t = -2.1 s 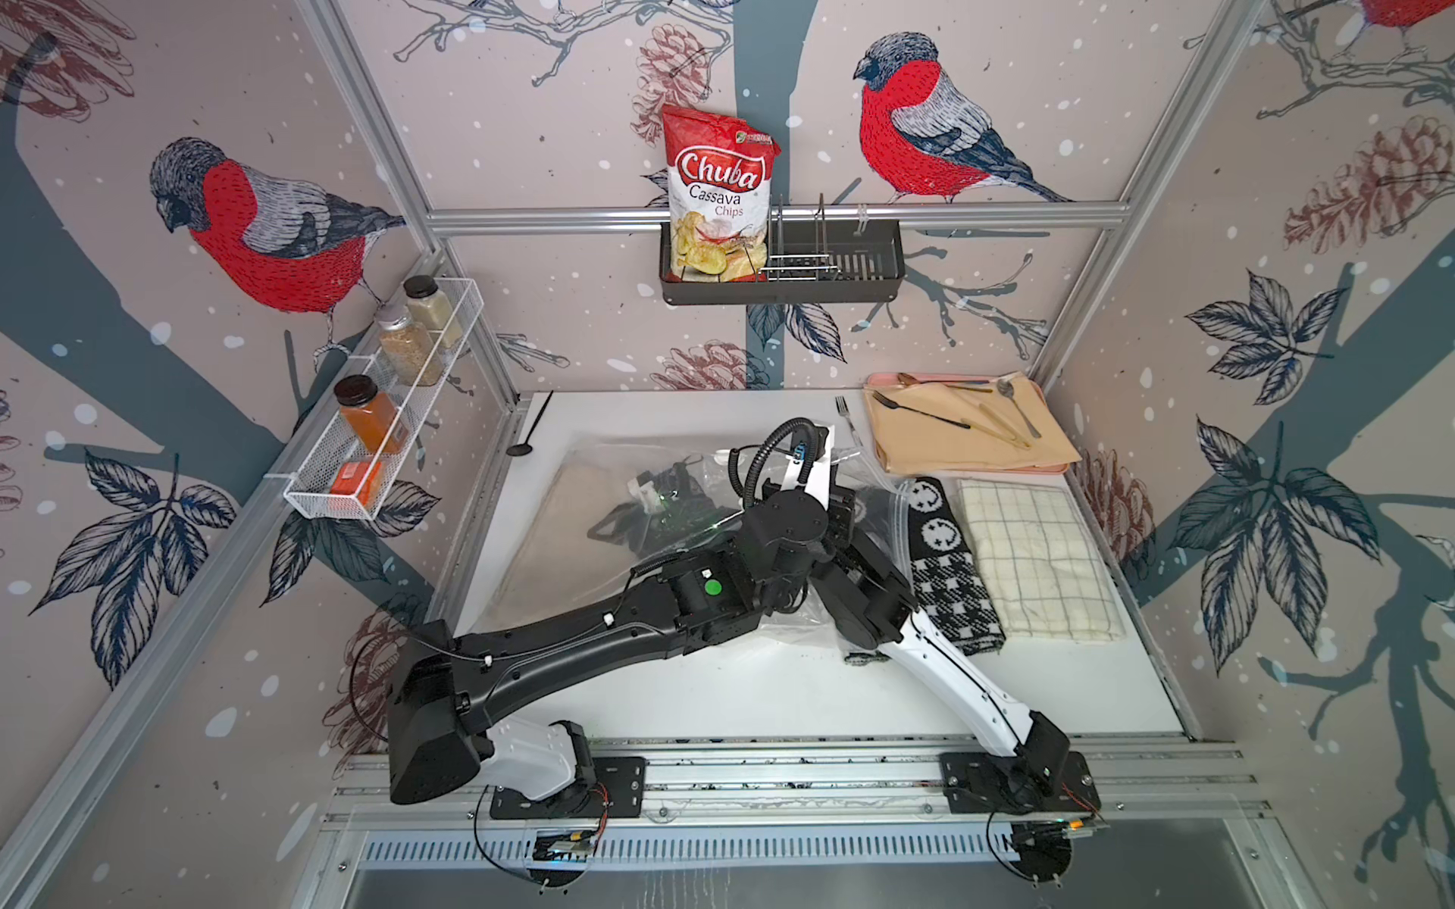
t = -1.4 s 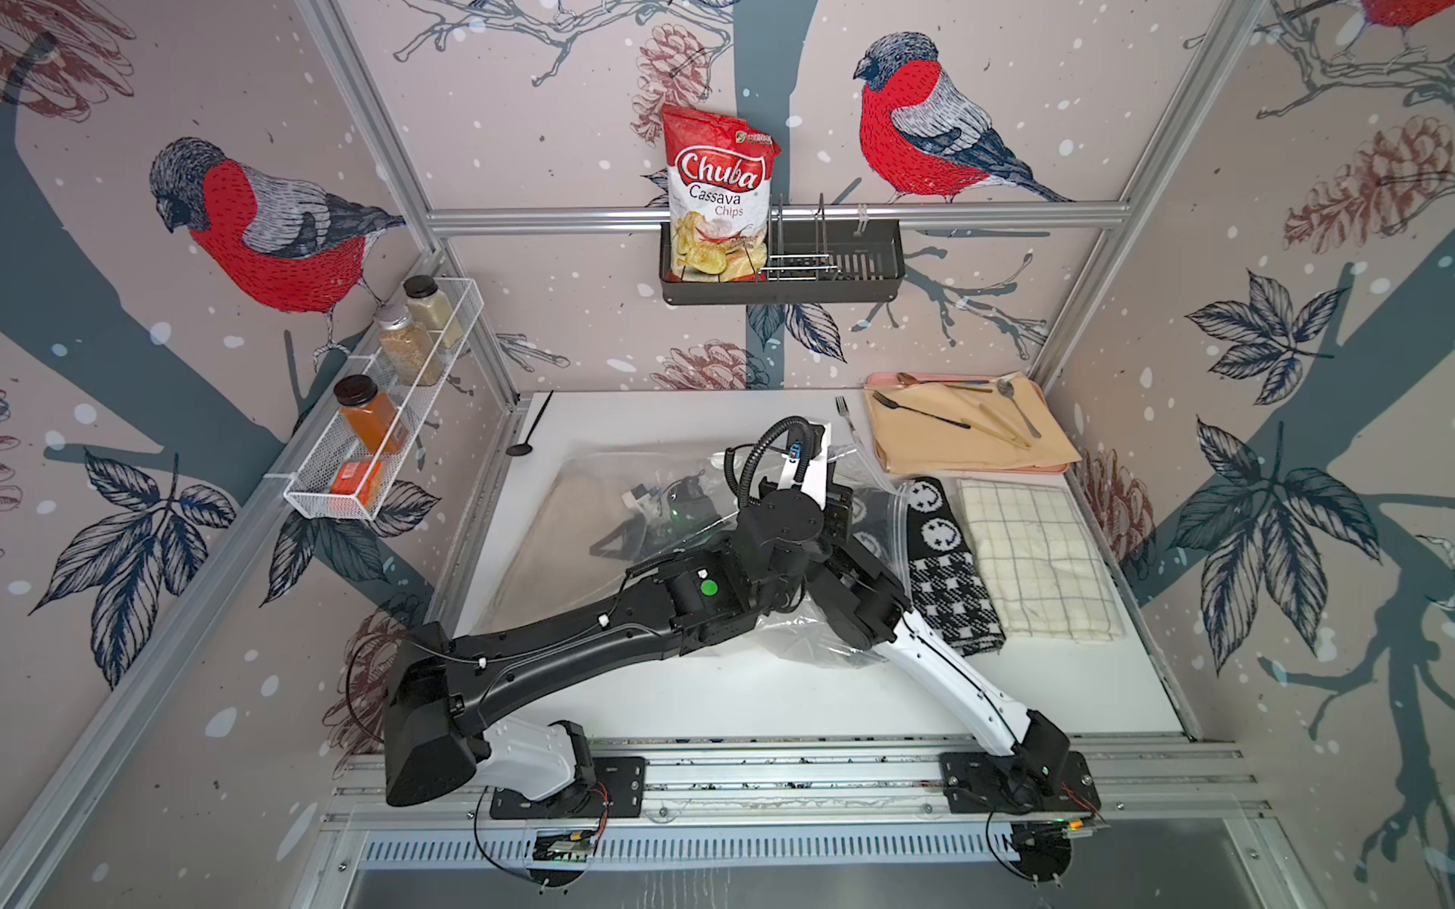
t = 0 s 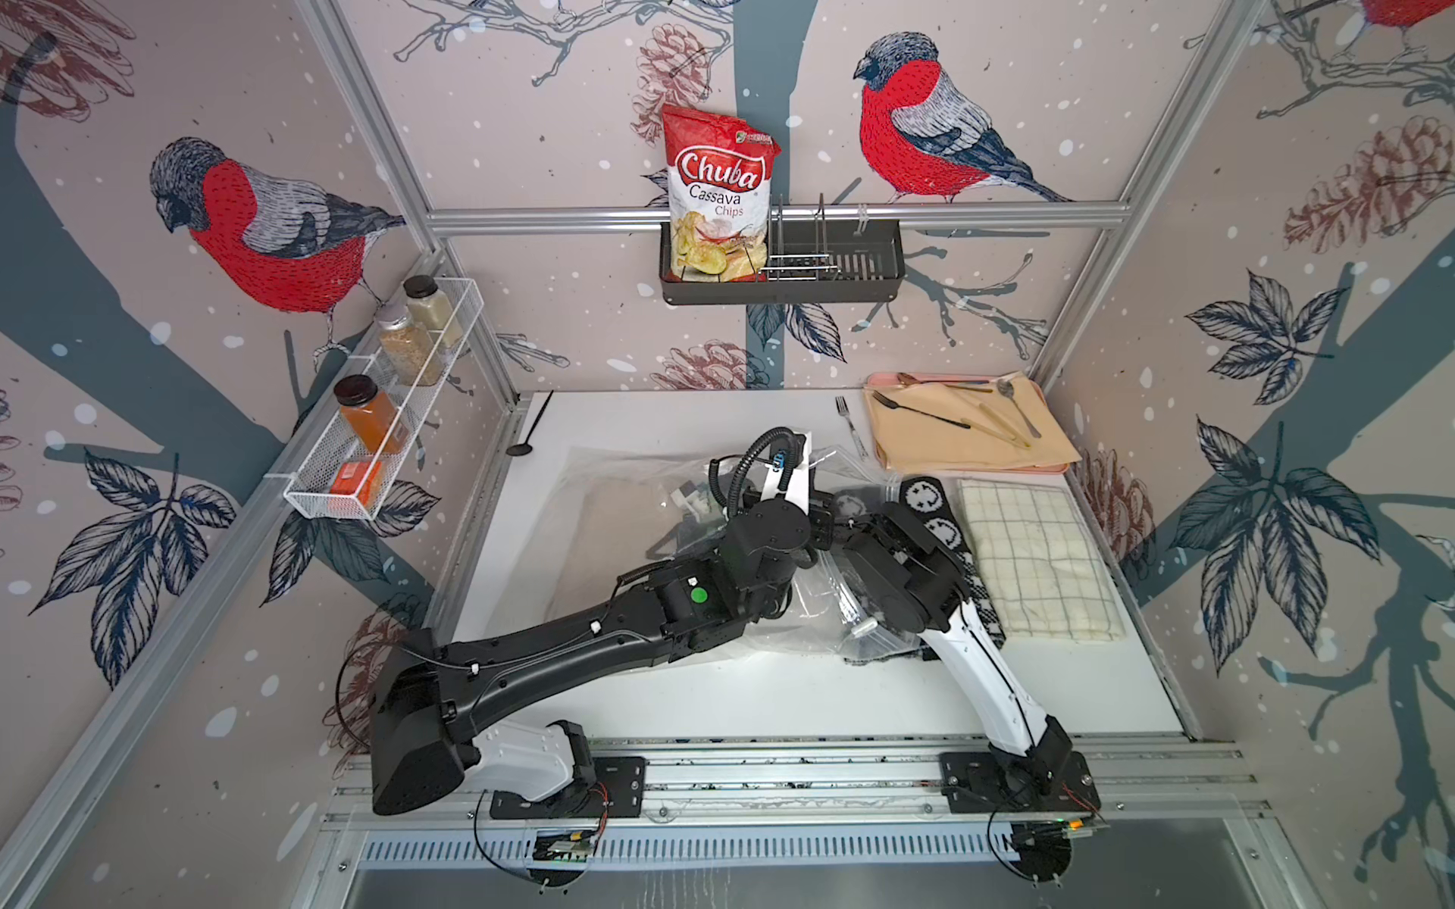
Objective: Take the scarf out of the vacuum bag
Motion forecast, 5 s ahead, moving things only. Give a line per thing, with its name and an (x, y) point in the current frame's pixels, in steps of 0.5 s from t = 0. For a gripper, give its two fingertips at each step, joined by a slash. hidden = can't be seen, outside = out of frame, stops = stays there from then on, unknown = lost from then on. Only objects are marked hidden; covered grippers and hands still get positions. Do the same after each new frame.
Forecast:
beige scarf: (632, 559) (650, 564) (657, 564) (671, 565) (684, 568) (696, 569) (708, 571) (718, 573) (729, 572) (737, 570) (745, 568)
robot's right gripper: (646, 555)/(648, 556) (667, 569)/(668, 569) (667, 570)/(669, 571) (683, 564)/(685, 565) (708, 557)/(710, 557) (693, 565)/(695, 566) (712, 572)/(714, 572) (726, 563)/(728, 563) (739, 560)/(741, 561) (751, 561)/(753, 561) (768, 556)/(770, 556)

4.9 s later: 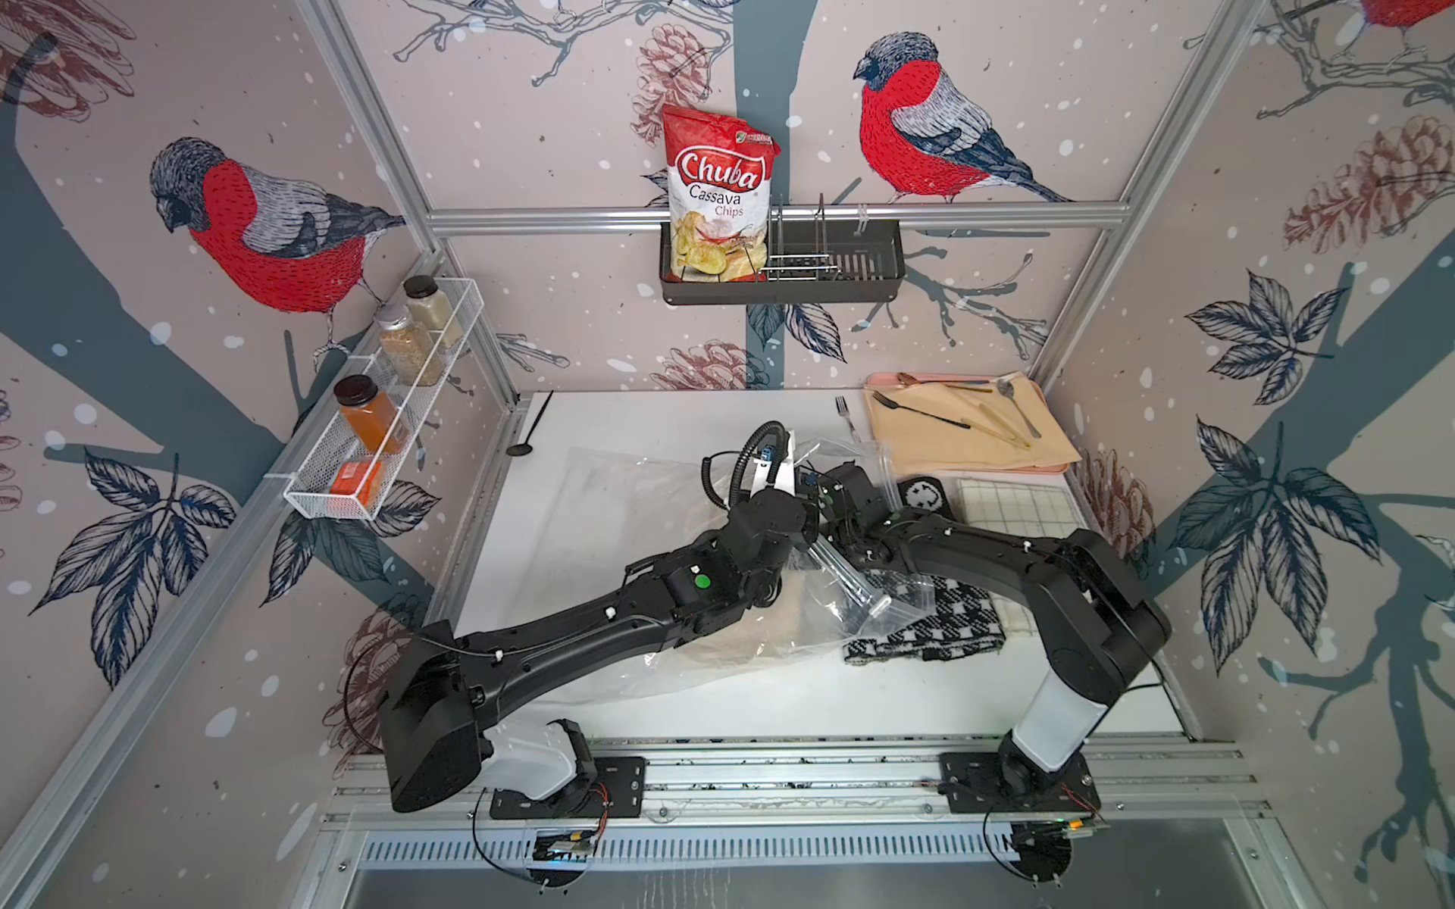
clear plastic vacuum bag: (714, 564) (714, 564) (714, 564) (714, 564) (714, 564) (714, 564) (708, 560) (692, 554) stops
beige scarf: (743, 568) (753, 566) (759, 565) (769, 563) (777, 561) (785, 559) (788, 556) (786, 551) (787, 547) (801, 544) (810, 539)
robot's right gripper: (767, 555)/(769, 555) (778, 558)/(780, 558) (787, 554)/(789, 554) (797, 553)/(799, 553) (808, 547)/(810, 547) (814, 546)/(815, 546) (817, 537)/(819, 538) (799, 537)/(801, 537) (806, 526)/(808, 527) (827, 526)/(829, 526) (839, 521)/(841, 521)

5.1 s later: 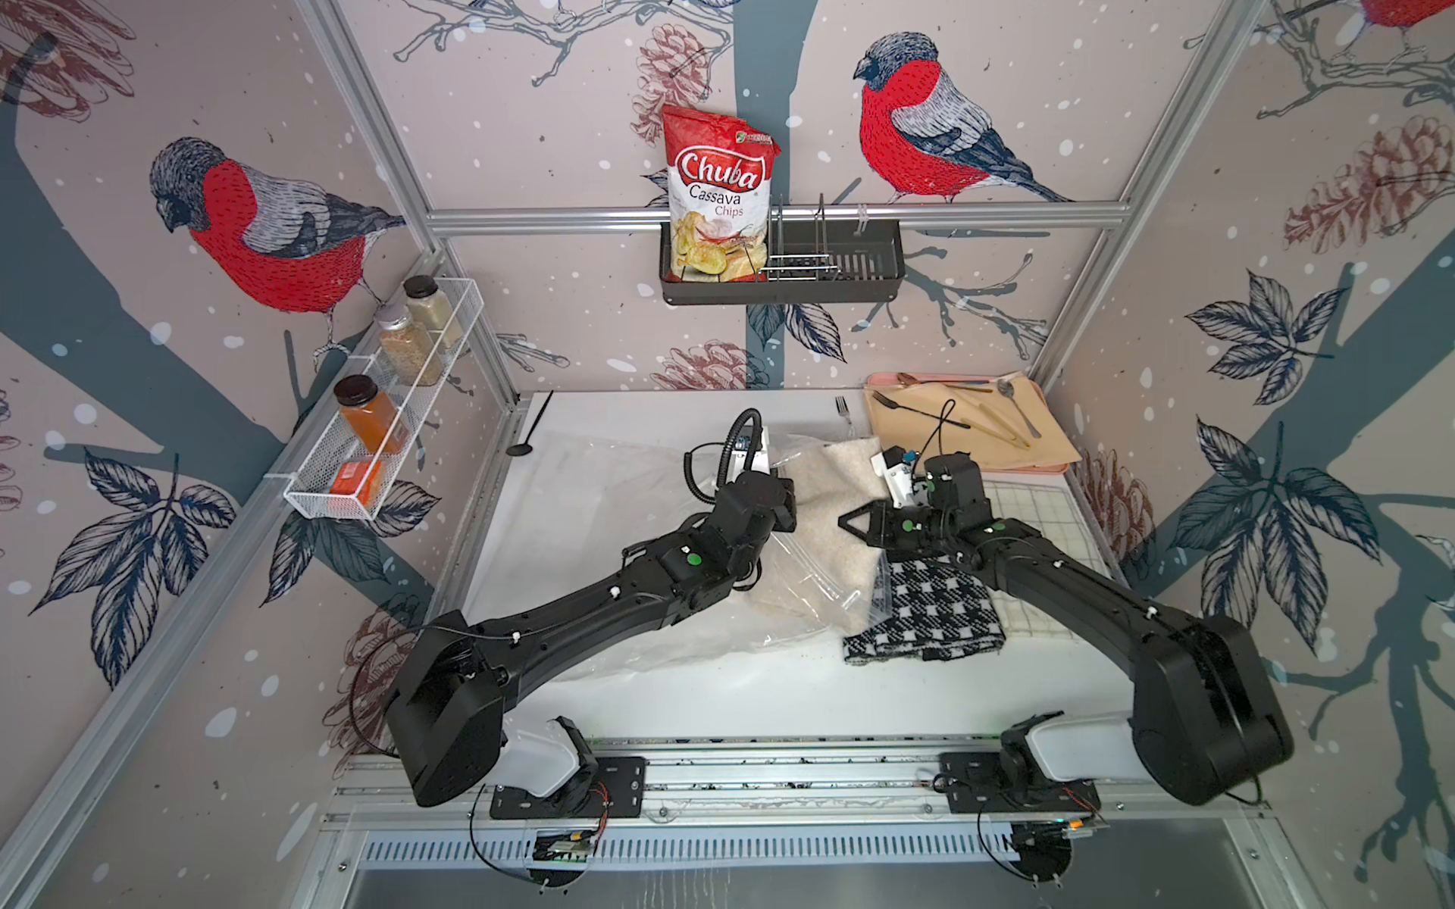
clear plastic vacuum bag: (682, 552) (682, 552) (682, 552) (682, 552) (683, 551) (684, 550) (685, 550) (687, 550) (692, 542) (727, 515) (750, 487)
beige scarf: (812, 539) (816, 536) (826, 533) (836, 530) (849, 524) (861, 519) (881, 504) (901, 490) (978, 457) (1010, 474) (968, 489)
robot's left gripper: (773, 470)/(774, 470) (773, 468)/(774, 468) (774, 469)/(775, 469) (774, 468)/(775, 468) (774, 468)/(775, 468) (774, 468)/(775, 468) (774, 468)/(775, 468) (772, 467)/(773, 467) (772, 451)/(773, 451) (776, 409)/(777, 409) (766, 361)/(767, 361)
robot's right gripper: (841, 521)/(842, 521) (844, 519)/(846, 519) (853, 517)/(855, 517) (861, 517)/(862, 517) (873, 511)/(875, 512) (886, 507)/(887, 507) (897, 495)/(897, 496) (931, 468)/(931, 469) (1008, 433)/(1008, 434) (1048, 451)/(1050, 452) (1045, 461)/(1047, 462)

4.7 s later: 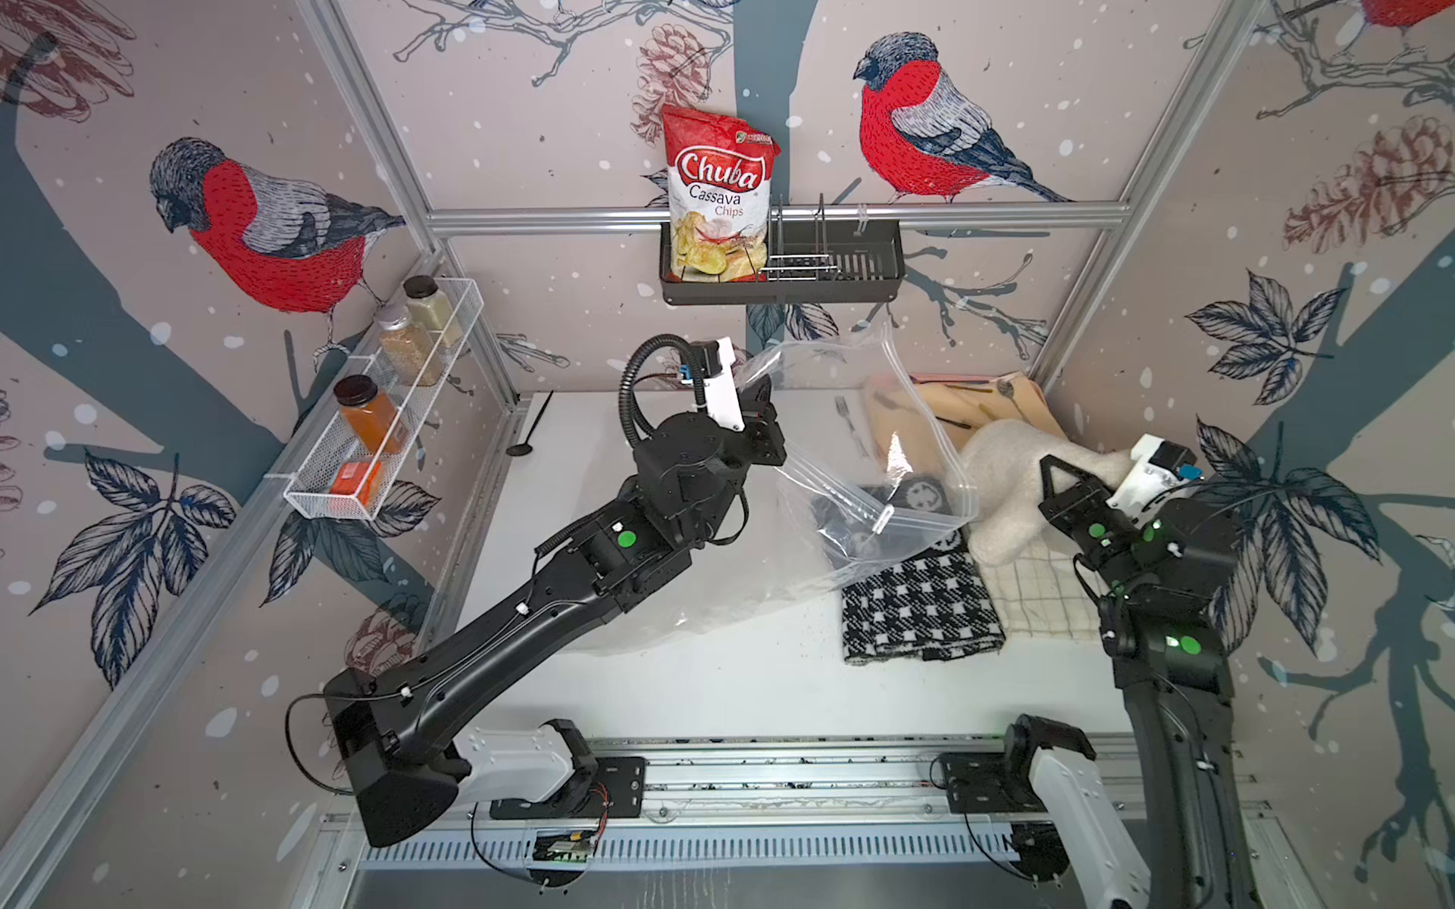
clear plastic vacuum bag: (746, 500) (753, 476) (760, 451) (767, 432) stops
beige scarf: (1023, 482) (919, 495) (815, 508) (727, 521) (703, 538) (702, 555) (713, 548) (721, 549) (715, 553) (694, 554) (698, 554)
robot's left gripper: (766, 380)/(767, 380) (757, 351)/(758, 351) (721, 323)/(722, 323) (694, 319)/(695, 319) (703, 319)/(704, 319) stops
robot's right gripper: (1047, 458)/(1048, 460) (1022, 462)/(1024, 463) (857, 460)/(857, 461) (774, 524)/(774, 526) (735, 512)/(737, 513) (748, 550)/(750, 550) (773, 534)/(776, 534) (788, 509)/(837, 499) (756, 528)/(794, 520) (718, 538)/(747, 525) (838, 493)/(879, 493)

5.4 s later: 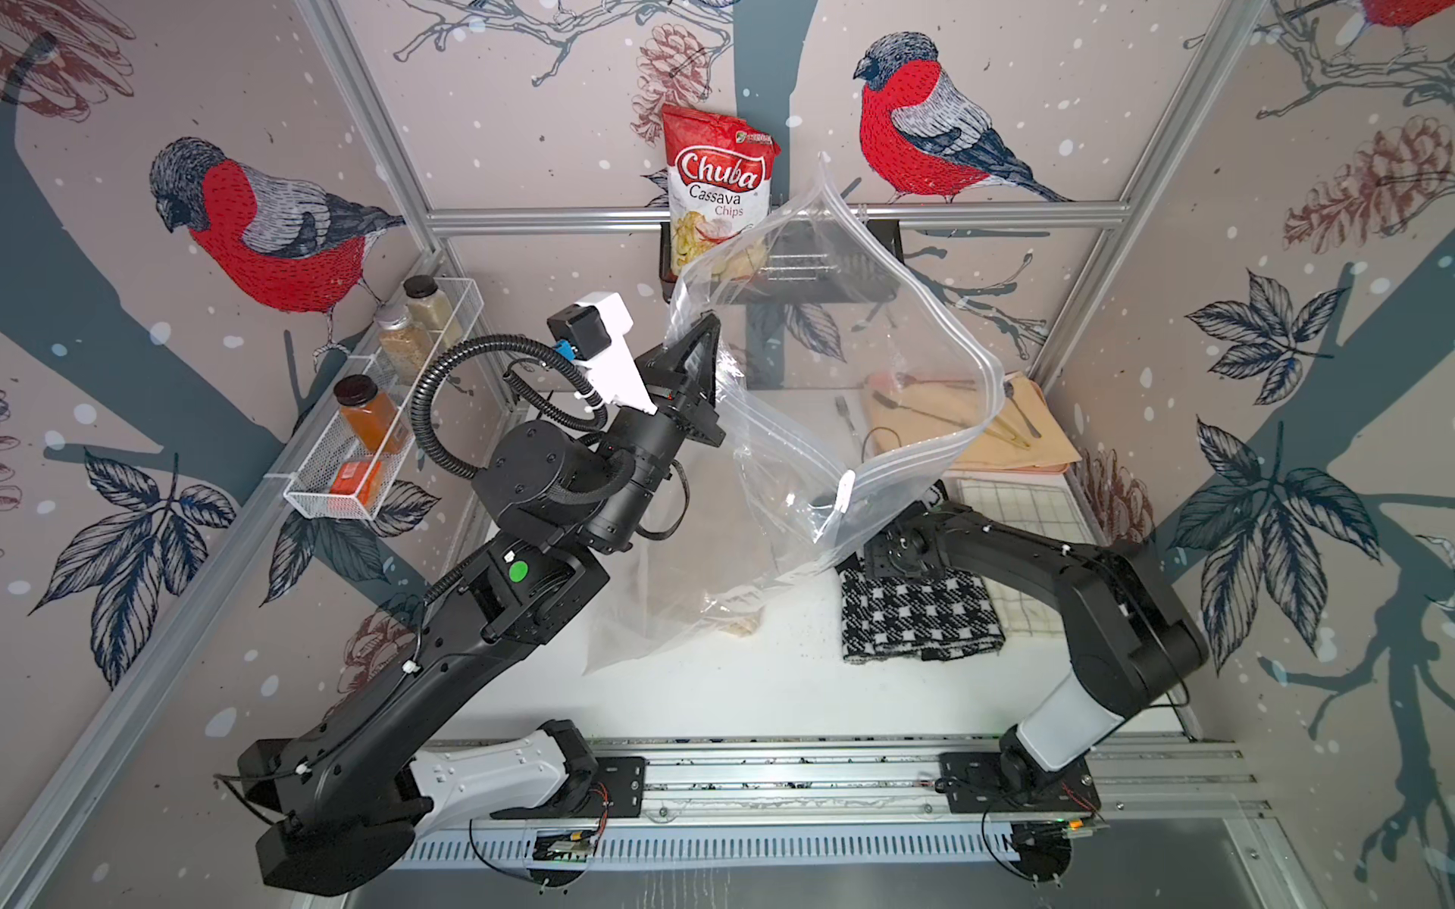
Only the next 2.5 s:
clear plastic vacuum bag: (780, 432) (777, 433) (778, 436) (786, 439) (799, 454) (768, 477)
black-and-white patterned scarf: (909, 570) (877, 570) (886, 574) stops
robot's left gripper: (715, 320)/(716, 320) (715, 320)/(716, 320) (714, 323)/(715, 324) (724, 313)/(725, 313) (840, 332)/(841, 332) (795, 370)/(852, 390)
robot's right gripper: (875, 564)/(918, 564) (822, 560)/(862, 559) (855, 565)/(897, 572) (902, 493)/(950, 513) (1055, 488)/(1113, 534) (1043, 498)/(1101, 542)

